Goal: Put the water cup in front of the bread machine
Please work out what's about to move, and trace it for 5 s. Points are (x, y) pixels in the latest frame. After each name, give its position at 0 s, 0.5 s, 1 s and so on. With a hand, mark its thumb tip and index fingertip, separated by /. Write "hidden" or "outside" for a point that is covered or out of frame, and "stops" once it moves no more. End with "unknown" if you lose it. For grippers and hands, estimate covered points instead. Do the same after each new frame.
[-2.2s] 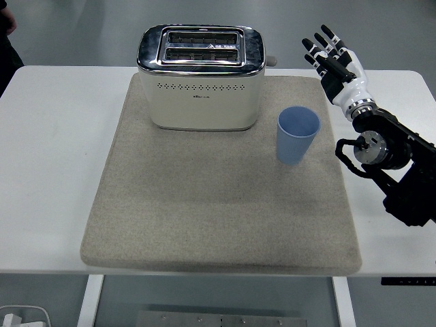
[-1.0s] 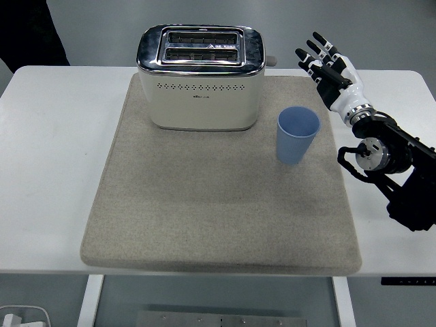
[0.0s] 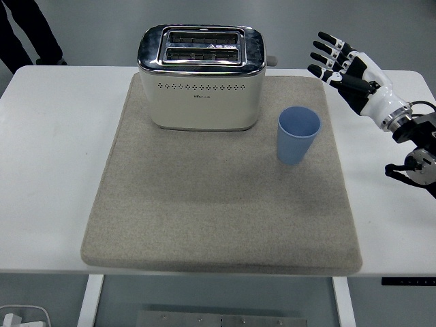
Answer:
black and white robot hand: (330, 83)/(320, 34) (311, 113)/(314, 67) (311, 142)/(308, 93) (306, 152)/(302, 103) (305, 145)/(303, 97) (305, 140)/(303, 91) (301, 143)/(300, 94) (289, 151)/(288, 102) (284, 151)/(284, 103) (284, 150)/(284, 103) (285, 148)/(285, 104)

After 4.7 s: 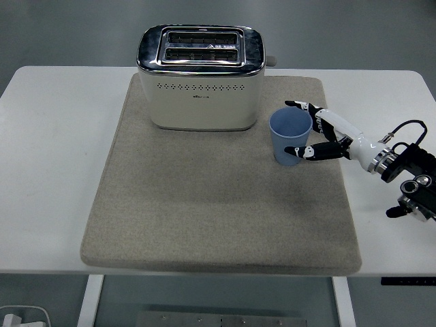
blue plastic cup: (290, 135) (288, 136) (268, 133) (233, 138) (190, 143) (171, 142) (166, 141) (170, 144) (177, 146) (182, 145) (186, 143)
black and white robot hand: (285, 149)/(285, 103) (282, 147)/(282, 103) (263, 144)/(261, 98) (229, 150)/(224, 102) (186, 156)/(179, 107) (166, 154)/(161, 106) (160, 152)/(157, 105) (163, 155)/(161, 108) (170, 157)/(169, 111) (175, 156)/(175, 110) (179, 154)/(180, 109)

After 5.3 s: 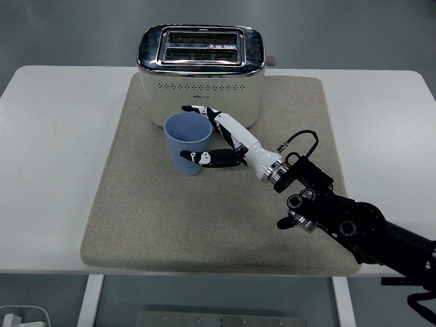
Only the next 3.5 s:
blue plastic cup: (188, 142) (204, 146) stops
black and white robot hand: (181, 153)/(182, 108) (185, 155)/(188, 101) (191, 153)/(193, 97) (199, 151)/(201, 97) (224, 146)/(226, 92) (256, 128)/(261, 77) (285, 105)/(284, 63) (311, 82)/(298, 53)

